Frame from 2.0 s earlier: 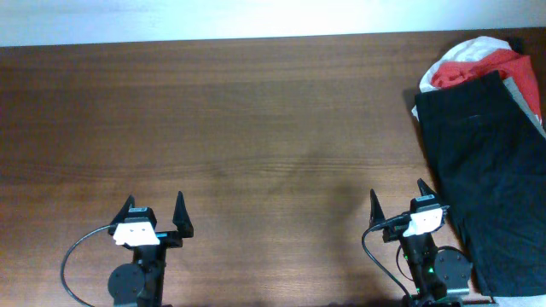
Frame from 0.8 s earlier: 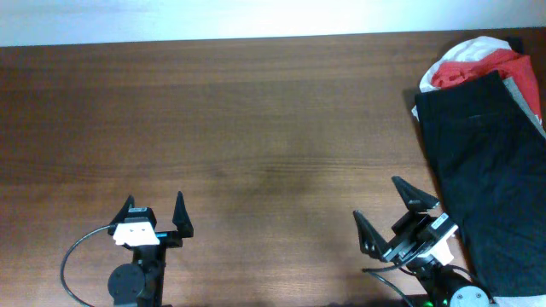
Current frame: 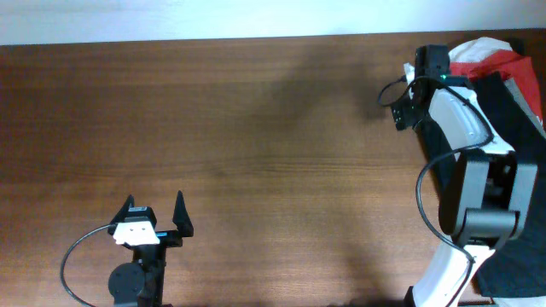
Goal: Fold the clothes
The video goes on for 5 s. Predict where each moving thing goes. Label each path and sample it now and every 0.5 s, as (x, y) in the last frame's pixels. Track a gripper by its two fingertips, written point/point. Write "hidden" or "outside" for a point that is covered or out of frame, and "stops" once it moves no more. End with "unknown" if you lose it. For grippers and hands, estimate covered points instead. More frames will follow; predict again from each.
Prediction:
black shorts: (495, 183) (495, 183) (480, 174) (349, 159) (266, 152) (271, 150) (284, 140) (292, 134) (292, 134) (292, 134) (263, 143)
left gripper: (131, 195)/(180, 191) (131, 195)/(180, 191) (131, 195)/(180, 191) (131, 195)/(180, 191) (131, 195)/(180, 191) (131, 195)/(180, 191) (131, 195)/(180, 191) (146, 169)/(181, 174) (187, 95)/(183, 122) (195, 111)/(191, 135) (170, 143)/(168, 148)
right gripper: (404, 125)/(431, 121) (427, 139)/(440, 136) (423, 113)/(432, 112) (277, 141)/(281, 138) (264, 164)/(271, 163) (351, 150)/(364, 153) (358, 123)/(378, 126) (363, 107)/(386, 109) stops

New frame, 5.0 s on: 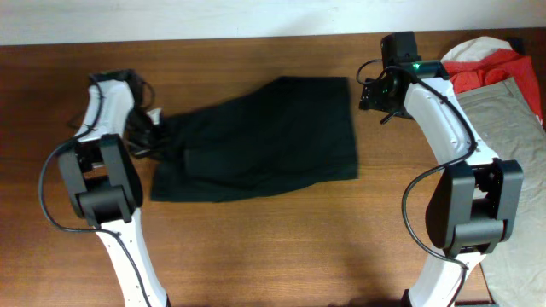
black shorts: (263, 143) (231, 123) (267, 124) (282, 125) (284, 128) (287, 133) (290, 136) (253, 117) (111, 98) (101, 96) (68, 116)
left gripper: (170, 143)/(168, 148) (169, 86)/(168, 91) (254, 103)/(251, 107) (301, 123)/(297, 127) (305, 150)/(300, 154) (273, 127)/(270, 132) (248, 108)/(247, 113) (211, 101)/(209, 107) (80, 123)/(82, 129) (83, 126)/(84, 132) (41, 146)/(43, 151)

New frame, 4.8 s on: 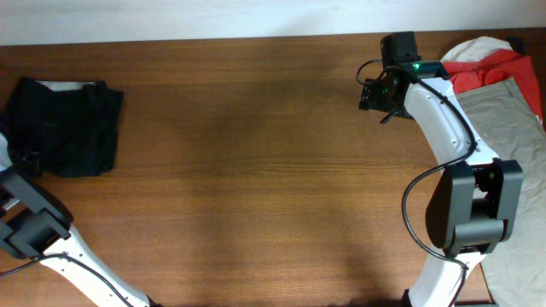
black shorts: (63, 128) (77, 98) (80, 82) stops
left gripper: (32, 157)/(35, 162) (53, 130)/(55, 135) (69, 110)/(71, 115) (56, 91)/(58, 103) (41, 74)/(58, 93) (82, 160)/(128, 180) (139, 206)/(191, 218) (154, 194)/(203, 201) (149, 192)/(199, 197) stops
right gripper: (363, 107)/(386, 109) (363, 107)/(386, 109) (363, 107)/(386, 109) (363, 107)/(386, 109) (363, 107)/(386, 109) (363, 107)/(386, 109) (363, 107)/(386, 109) (363, 107)/(386, 109) (363, 107)/(386, 109) (391, 79)/(429, 88) (391, 137)/(431, 145)

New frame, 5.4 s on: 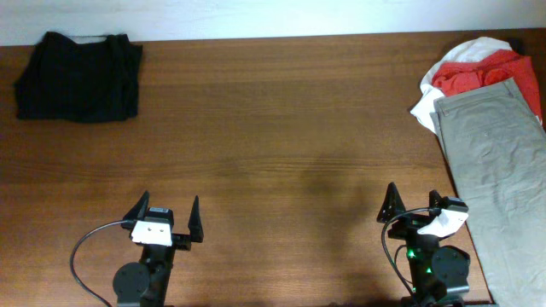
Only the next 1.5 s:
right gripper: (392, 182)/(433, 191) (389, 185)/(438, 186) (382, 186)/(431, 183) (376, 188)/(425, 180)

